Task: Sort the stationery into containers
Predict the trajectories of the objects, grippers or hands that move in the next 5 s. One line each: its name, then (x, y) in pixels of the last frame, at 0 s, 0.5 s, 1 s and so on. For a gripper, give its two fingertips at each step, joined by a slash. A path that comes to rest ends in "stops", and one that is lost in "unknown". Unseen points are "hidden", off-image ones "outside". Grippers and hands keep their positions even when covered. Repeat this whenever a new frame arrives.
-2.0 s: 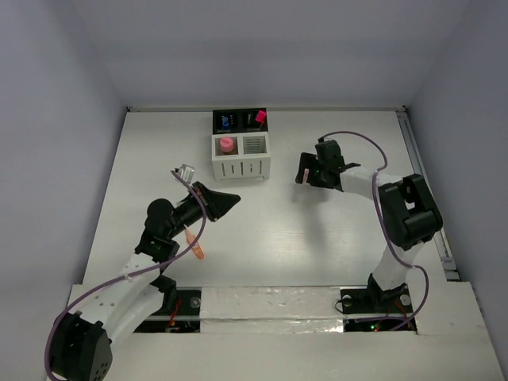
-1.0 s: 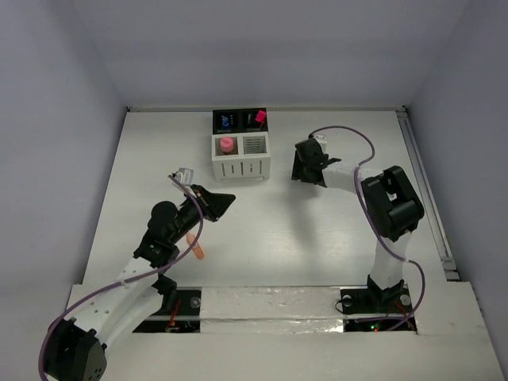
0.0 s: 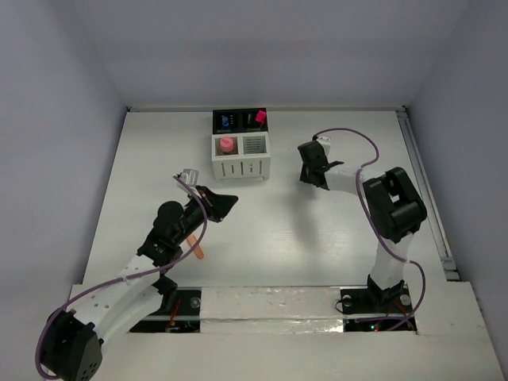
pink highlighter: hidden (288, 169) (278, 186) (274, 195) (275, 197) (274, 198) (275, 201) (274, 201) (273, 202) (269, 205) (263, 209)
robot's left gripper: (236, 196)/(237, 196) (249, 204)/(254, 205) (256, 199)/(265, 201) (260, 193)/(270, 197) (268, 198)/(272, 200) (268, 205)/(272, 207) (271, 210)/(274, 212) (271, 211)/(274, 214) (271, 212)/(274, 214) (269, 210)/(272, 212) (263, 212)/(267, 215)
robot's right gripper: (306, 176)/(311, 177) (288, 179)/(293, 179) (280, 199)/(283, 199) (278, 205)/(281, 206) (278, 205)/(281, 206) (284, 191)/(287, 191) (282, 185)/(285, 185) (278, 184)/(282, 184) (275, 185)/(279, 185) (268, 193)/(272, 193) (263, 199)/(267, 199)

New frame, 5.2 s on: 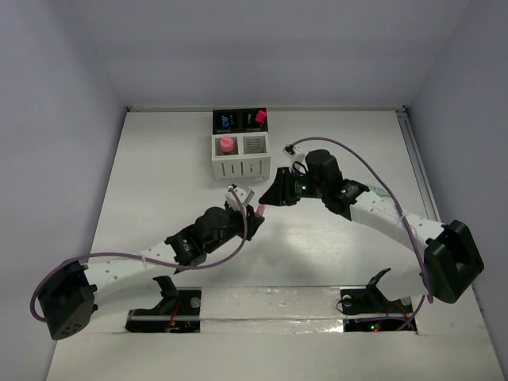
pink highlighter: (260, 210) (252, 204) (250, 187) (257, 152) (261, 138) (257, 145) hidden hidden hidden hidden hidden
green highlighter: (375, 190) (375, 190) (375, 190) hidden hidden hidden hidden hidden (375, 190) (374, 190) (358, 189)
robot's left gripper: (260, 213)/(264, 216) (249, 207)/(253, 209) (251, 199)/(256, 201) (242, 201)/(257, 211) (228, 197)/(250, 205) (228, 197)/(250, 205) (235, 201)/(253, 207) (258, 212)/(263, 215) (256, 214)/(261, 218) (257, 217)/(261, 222) (259, 218)/(262, 222)
robot's right gripper: (260, 202)/(264, 201) (249, 198)/(252, 197) (247, 181)/(250, 181) (260, 123)/(263, 125) (261, 130)/(265, 130) (252, 131)/(257, 131) (258, 126)/(265, 125) (354, 167)/(364, 172) (362, 187)/(384, 200) (366, 180)/(385, 195) (364, 184)/(369, 188)

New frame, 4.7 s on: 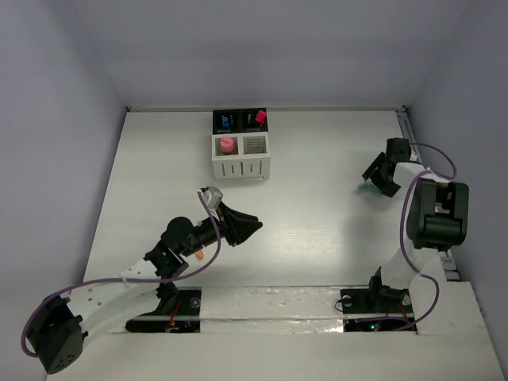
green highlighter: (374, 189) (347, 190) (336, 194) (325, 199) (312, 192) (298, 183) (285, 194) (286, 205) (285, 212) (283, 219) (281, 206)
robot's left gripper: (258, 217)/(261, 222) (259, 218)/(263, 222) (257, 217)/(261, 221) (256, 217)/(261, 221) (252, 213)/(256, 215) (254, 212)/(262, 214) (259, 215)/(270, 217) (260, 205)/(271, 206) (268, 200)/(276, 199) (280, 199)/(286, 199) (259, 188)/(273, 190)
robot's right gripper: (368, 180)/(382, 192) (343, 186)/(349, 189) (311, 187)/(328, 194) (313, 199)/(329, 203) (318, 198)/(323, 199) (298, 190)/(303, 191) (287, 206)/(291, 207) (289, 217)/(293, 217) (289, 222)/(292, 222) (287, 227)/(289, 227) (284, 218)/(287, 218)

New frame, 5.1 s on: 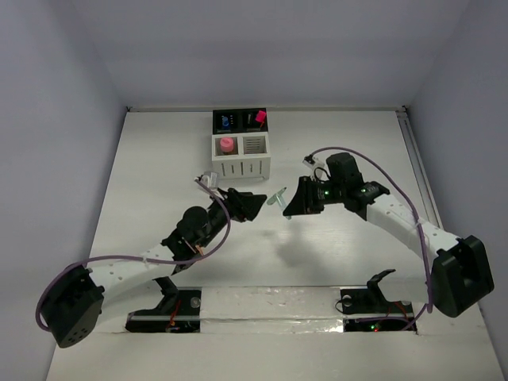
green highlighter: (280, 201) (275, 191) (273, 195) (273, 197) (273, 197) (274, 196) (278, 202) (276, 202) (274, 203) (271, 208) (267, 214)
robot's left gripper: (252, 192)/(265, 195) (254, 204)/(266, 208) (254, 195)/(268, 201) (257, 194)/(269, 200) (264, 198)/(268, 201) (265, 200)/(268, 202) (272, 211)/(275, 213) (271, 214)/(274, 216) (270, 214)/(273, 216) (269, 213)/(272, 215) (265, 218)/(269, 220)
robot's right gripper: (283, 213)/(286, 214) (279, 203)/(282, 204) (278, 207)/(280, 208) (278, 209)/(280, 210) (278, 210)/(280, 211) (281, 202)/(284, 203) (288, 186)/(292, 186) (279, 184)/(283, 184) (277, 184)/(280, 184) (272, 195)/(276, 195) (267, 205)/(271, 204)

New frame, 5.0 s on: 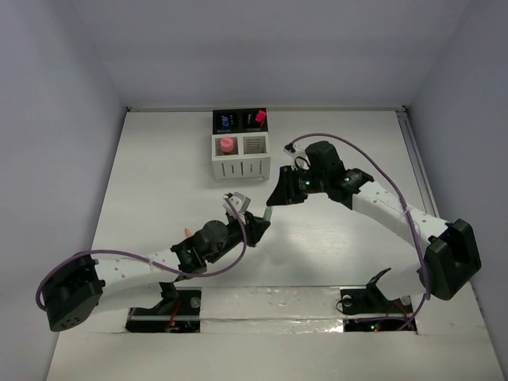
green highlighter: (268, 214) (260, 216) (254, 210) (250, 189) (248, 148) (256, 145) (255, 148) hidden hidden hidden hidden
robot's left gripper: (265, 218)/(269, 220) (258, 218)/(261, 220) (251, 214)/(255, 215) (247, 201)/(255, 204) (223, 195)/(246, 203) (203, 200)/(229, 200) (206, 202)/(233, 202) (207, 193)/(232, 192) (193, 185)/(216, 180) (186, 187)/(209, 181) (185, 188)/(208, 182)
robot's right gripper: (267, 204)/(271, 204) (261, 208)/(264, 207) (253, 204)/(256, 204) (244, 179)/(248, 179) (249, 134)/(253, 135) (256, 126)/(261, 126) (249, 132)/(267, 130) (256, 159)/(256, 159) (209, 233)/(213, 230) (188, 235)/(197, 228) (194, 226)/(198, 223)

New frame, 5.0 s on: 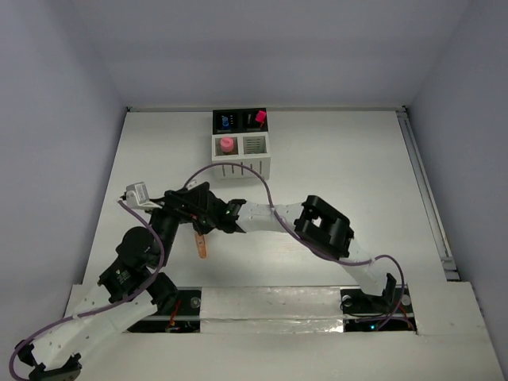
orange highlighter: (200, 242) (209, 242) (206, 249) hidden hidden hidden (235, 195) (239, 189) (237, 194) (238, 197) (238, 198)
robot's left gripper: (185, 188)/(208, 182) (188, 187)/(211, 182) (189, 188)/(213, 183) (190, 188)/(213, 183) (191, 190)/(214, 184) (194, 196)/(213, 191) (201, 204)/(219, 201) (220, 207)/(235, 209) (225, 202)/(239, 206) (231, 203)/(235, 204) (232, 207)/(236, 209)
robot's right gripper: (197, 225)/(201, 222) (212, 224)/(229, 213) (199, 260)/(216, 247) (212, 243)/(225, 235) (220, 244)/(230, 237) (229, 245)/(234, 242) (241, 210)/(245, 208) (250, 201)/(253, 200) (250, 207)/(252, 206) (250, 211)/(252, 209) (254, 205)/(257, 204)

